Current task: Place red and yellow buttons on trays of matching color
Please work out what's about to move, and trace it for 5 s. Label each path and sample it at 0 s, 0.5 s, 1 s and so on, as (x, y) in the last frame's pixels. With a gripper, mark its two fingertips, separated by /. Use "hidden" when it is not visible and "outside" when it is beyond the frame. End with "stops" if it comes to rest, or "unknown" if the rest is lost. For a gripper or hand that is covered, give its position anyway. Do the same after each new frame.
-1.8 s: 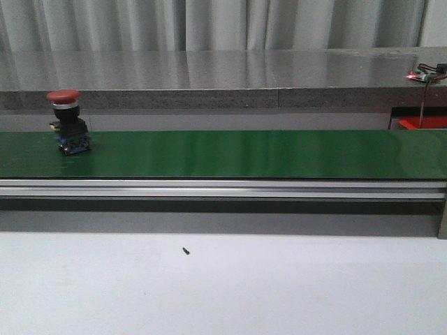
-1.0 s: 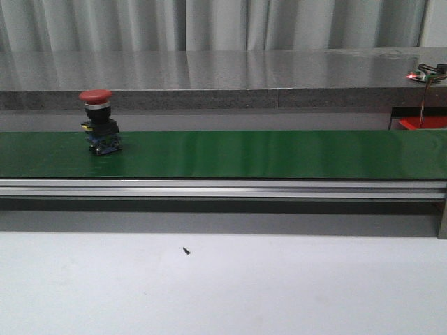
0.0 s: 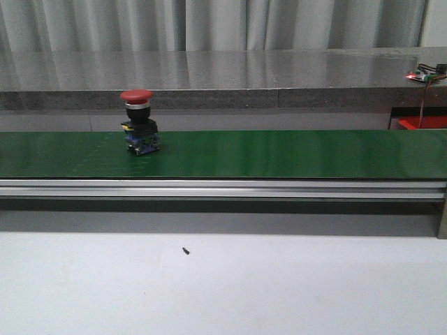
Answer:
red push button: (140, 122) (161, 122) (182, 122) (203, 122) (223, 122) (243, 122) (263, 121) (285, 121) (307, 121) (356, 78) hidden
yellow push button: hidden hidden hidden hidden (6, 124) (22, 124) (38, 124) (60, 124) (82, 124) (104, 124) (125, 124)
robot's right gripper: outside outside outside outside outside outside/(410, 5) (276, 39)/(322, 41) (260, 98)/(296, 92) (289, 129)/(313, 124) (308, 108)/(329, 104) outside

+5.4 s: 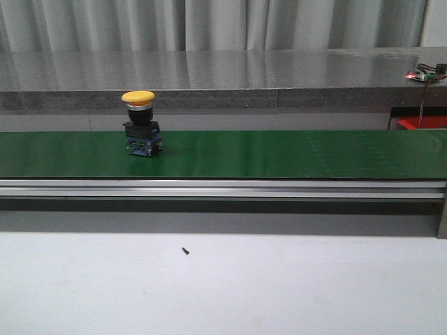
yellow push button: (142, 124) (164, 124) (186, 124) (209, 124) (232, 124) (255, 124) (276, 124) (299, 123) (320, 123) (347, 123) (361, 112)
robot's right gripper: outside outside outside outside outside outside outside (420, 9)/(420, 9) (318, 21)/(356, 26) (320, 83)/(356, 82) (342, 102)/(366, 98)

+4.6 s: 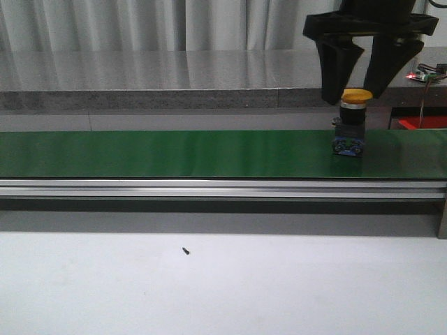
yellow push button: (352, 123) (363, 109) hidden hidden hidden hidden hidden hidden hidden hidden hidden
robot's right gripper: (323, 93)/(358, 90) (342, 99)/(366, 95) (436, 32)/outside outside outside outside outside outside outside outside outside

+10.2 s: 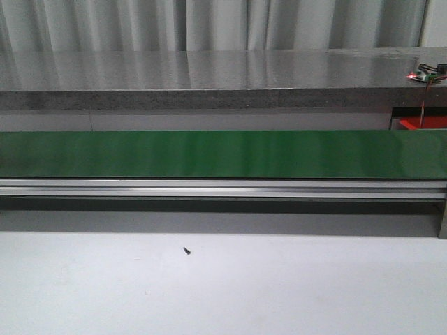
red push button: hidden hidden hidden hidden hidden (24, 126) (43, 126) (64, 126) (87, 126) (112, 126) (137, 126)

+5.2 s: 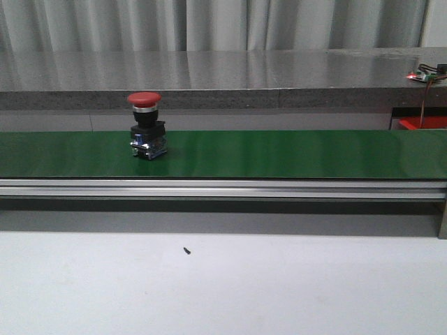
red push button: (147, 126) (170, 126) (191, 126) (213, 126) (237, 126) (258, 126) (277, 125) (297, 125) (316, 120) (334, 113) (351, 105)
red push button: hidden hidden hidden hidden hidden (0, 127) (7, 124) (21, 124) (40, 124) (61, 124) (82, 124)
robot's right gripper: outside outside outside outside outside outside outside (381, 32)/(435, 46) (297, 61)/(341, 68) (304, 115)/(341, 114) (320, 112)/(342, 110)

